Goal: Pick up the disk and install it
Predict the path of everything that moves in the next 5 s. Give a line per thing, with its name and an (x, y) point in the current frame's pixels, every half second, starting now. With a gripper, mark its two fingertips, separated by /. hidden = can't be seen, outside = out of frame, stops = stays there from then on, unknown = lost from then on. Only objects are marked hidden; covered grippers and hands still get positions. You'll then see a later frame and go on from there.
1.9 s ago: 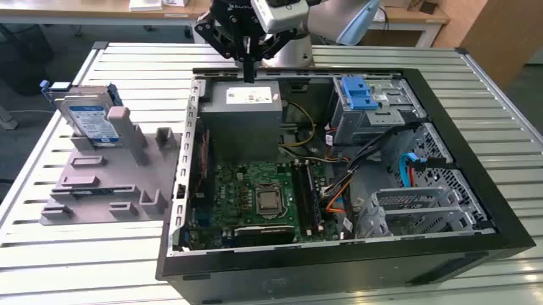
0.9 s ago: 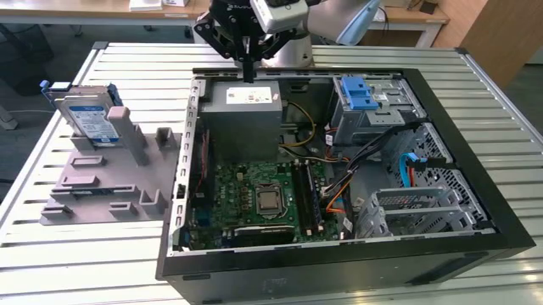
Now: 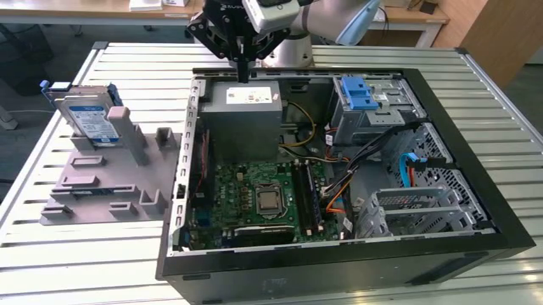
gripper: (245, 81)/(244, 81) (242, 81)/(242, 81) (240, 82)/(240, 82) (238, 82)/(238, 82) (237, 82)/(236, 82) (236, 82)/(235, 82) (235, 82)/(234, 82) stops

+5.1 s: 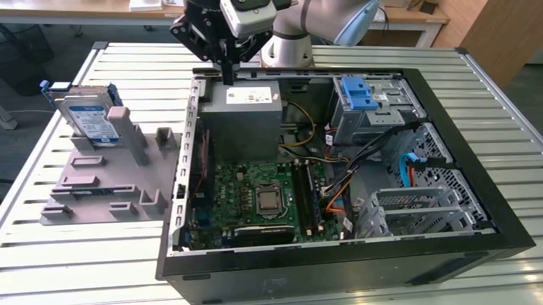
gripper: (230, 84)/(230, 84) (229, 84)/(229, 84) (228, 85)/(227, 85) (226, 85)/(226, 85) (224, 85)/(223, 85) (220, 85)/(220, 85) (215, 84)/(214, 84) (207, 81)/(207, 81) (197, 79)/(197, 79) (190, 78)/(190, 78) (184, 77)/(184, 77)

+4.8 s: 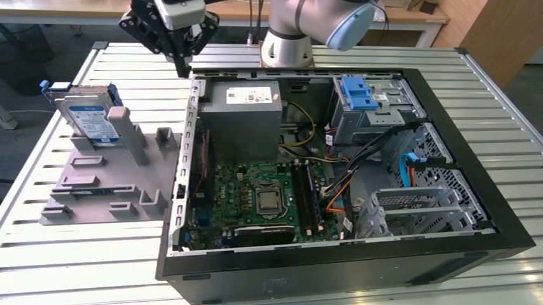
gripper: (187, 77)/(186, 77) (180, 77)/(180, 77) (172, 76)/(172, 76) (158, 76)/(158, 76) (144, 76)/(144, 76) (130, 76)/(130, 76) (120, 76)/(120, 76) (120, 76)/(119, 76) (115, 75)/(115, 75) (109, 75)/(108, 75) (97, 75)/(96, 75)

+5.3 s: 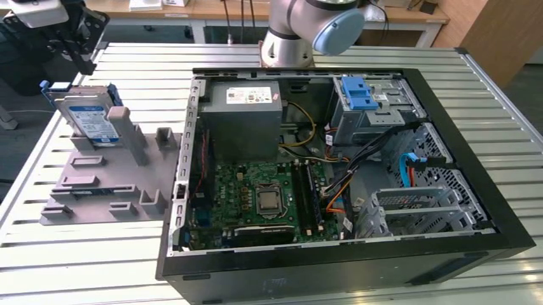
gripper: (89, 75)/(88, 75) (76, 75)/(76, 75) (70, 76)/(70, 76) (62, 76)/(62, 76) (56, 75)/(55, 75) stops

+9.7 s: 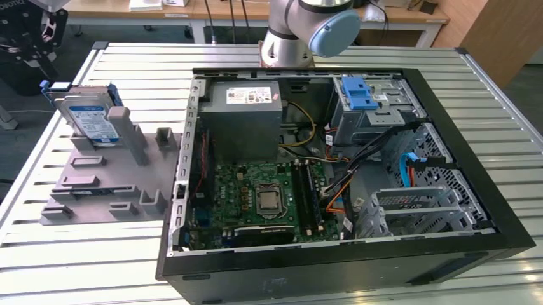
gripper: (54, 79)/(54, 79) (55, 79)/(55, 79) (56, 80)/(55, 80) (56, 80)/(55, 81) (56, 81)/(56, 81) (56, 82)/(56, 82) (56, 82)/(56, 83) (56, 83)/(56, 83) (56, 83)/(56, 84) (59, 80)/(54, 87) (61, 76)/(50, 90)

